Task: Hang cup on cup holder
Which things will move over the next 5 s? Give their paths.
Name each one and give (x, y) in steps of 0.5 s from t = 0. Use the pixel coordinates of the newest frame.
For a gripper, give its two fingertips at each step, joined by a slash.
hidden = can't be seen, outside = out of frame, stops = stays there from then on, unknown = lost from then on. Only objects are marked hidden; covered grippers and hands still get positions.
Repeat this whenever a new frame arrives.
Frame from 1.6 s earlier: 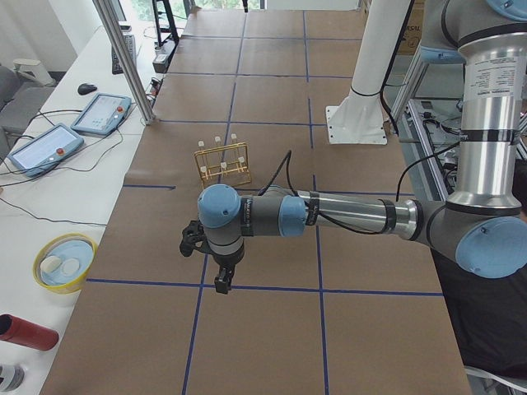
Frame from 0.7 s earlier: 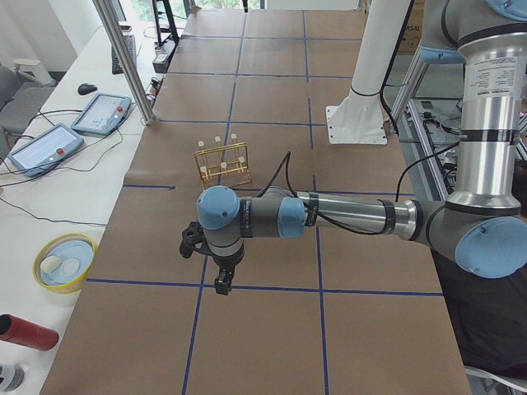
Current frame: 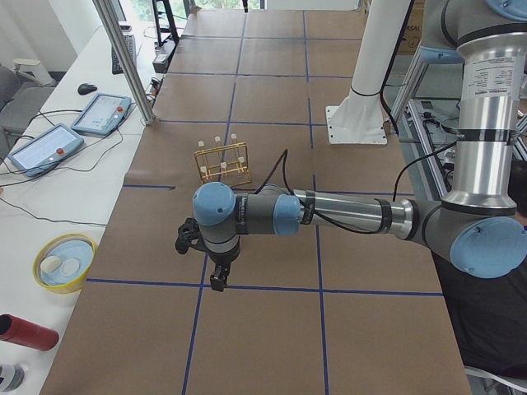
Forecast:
robot's left gripper: (223, 285)/(233, 255) (215, 280)/(225, 251) (204, 270)/(213, 241) (190, 251)/(198, 224) (194, 214)/(201, 191) (202, 201)/(208, 179) (211, 204)/(214, 183) (223, 209)/(224, 188) (226, 219)/(225, 198) (224, 223)/(223, 203) (223, 226)/(222, 206)

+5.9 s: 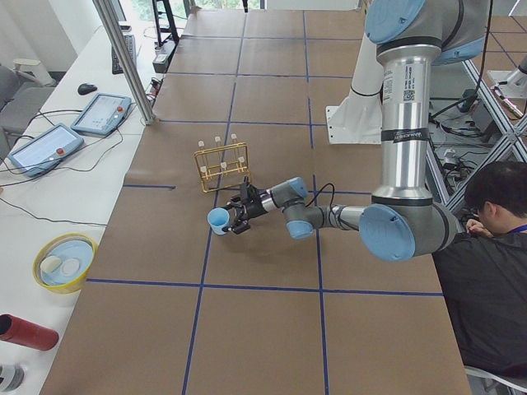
light blue cup: (219, 221) (216, 221) (213, 221) (209, 221) (209, 214) (208, 207) (213, 198) (219, 189) (223, 179) (223, 170) (227, 162)
robot's left gripper: (222, 230)/(222, 211) (223, 234)/(222, 216) (213, 235)/(212, 216) (206, 235)/(205, 216) (207, 233)/(206, 219) (205, 222)/(205, 209) (208, 211)/(210, 198) (212, 202)/(217, 192) (212, 184)/(221, 183) (210, 171)/(218, 179) (215, 154)/(220, 171)

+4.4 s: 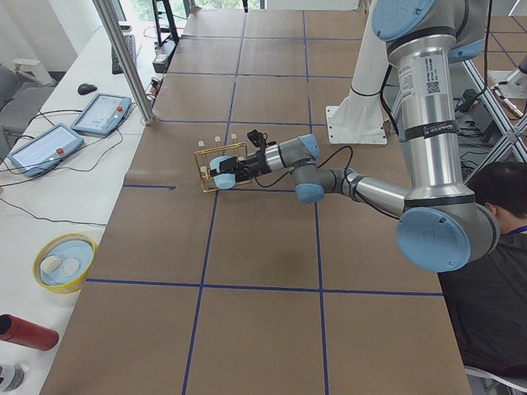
light blue cup: (222, 172) (226, 163) (234, 160) (242, 159) (250, 157) (250, 157) (250, 156) (250, 157) (249, 158) stops
robot's left gripper: (210, 174)/(219, 181) (213, 157)/(219, 173) (225, 148)/(228, 168) (237, 151)/(238, 170) (241, 148)/(241, 166) (242, 148)/(242, 166) (242, 148)/(242, 166) (242, 149)/(243, 166) (242, 149)/(242, 166) (239, 150)/(239, 168) (237, 151)/(238, 169)

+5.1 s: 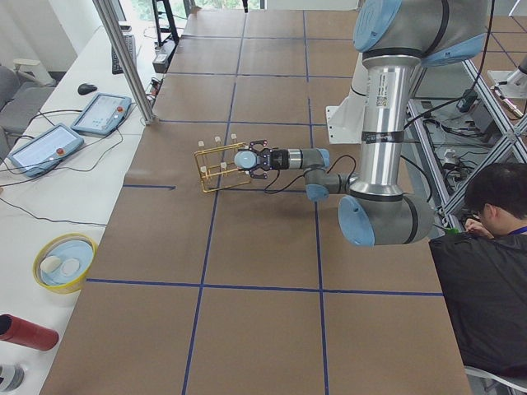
robot's left gripper: (237, 152)/(238, 169) (237, 151)/(237, 168) (237, 149)/(237, 166) (236, 150)/(237, 167) (236, 151)/(237, 167) (237, 150)/(237, 168) (238, 148)/(239, 171) (238, 147)/(239, 169) (241, 143)/(242, 168) (243, 140)/(244, 165) (238, 138)/(239, 158)

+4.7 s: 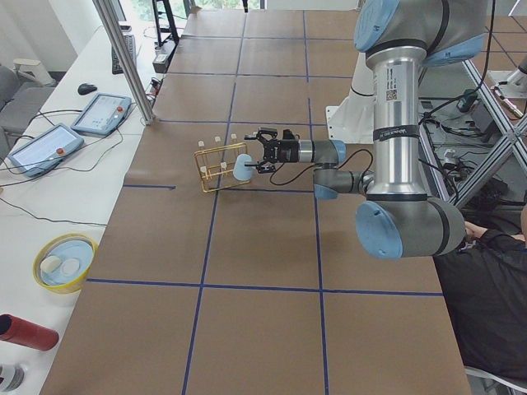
robot's left gripper: (243, 139)/(243, 163) (235, 139)/(238, 156) (234, 155)/(244, 157) (235, 170)/(251, 163) (234, 189)/(251, 177) (225, 204)/(241, 189) (204, 223)/(220, 207) (205, 248)/(221, 228) (215, 267)/(226, 241) (222, 290)/(231, 261) (220, 295)/(231, 265)

